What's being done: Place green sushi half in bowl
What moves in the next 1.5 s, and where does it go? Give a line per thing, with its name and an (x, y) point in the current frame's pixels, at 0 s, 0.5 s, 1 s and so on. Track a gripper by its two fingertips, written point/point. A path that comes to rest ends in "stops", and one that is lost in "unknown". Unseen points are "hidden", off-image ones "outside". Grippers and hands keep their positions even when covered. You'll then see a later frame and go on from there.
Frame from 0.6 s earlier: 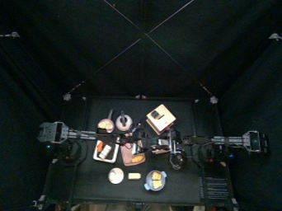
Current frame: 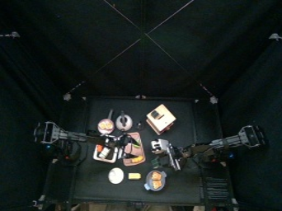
left gripper: (138, 156)/(141, 147) (131, 164)/(138, 154) stops
right gripper: (153, 168)/(151, 161) (150, 180)/(148, 175) (153, 184)/(152, 180) (153, 183)/(152, 180)

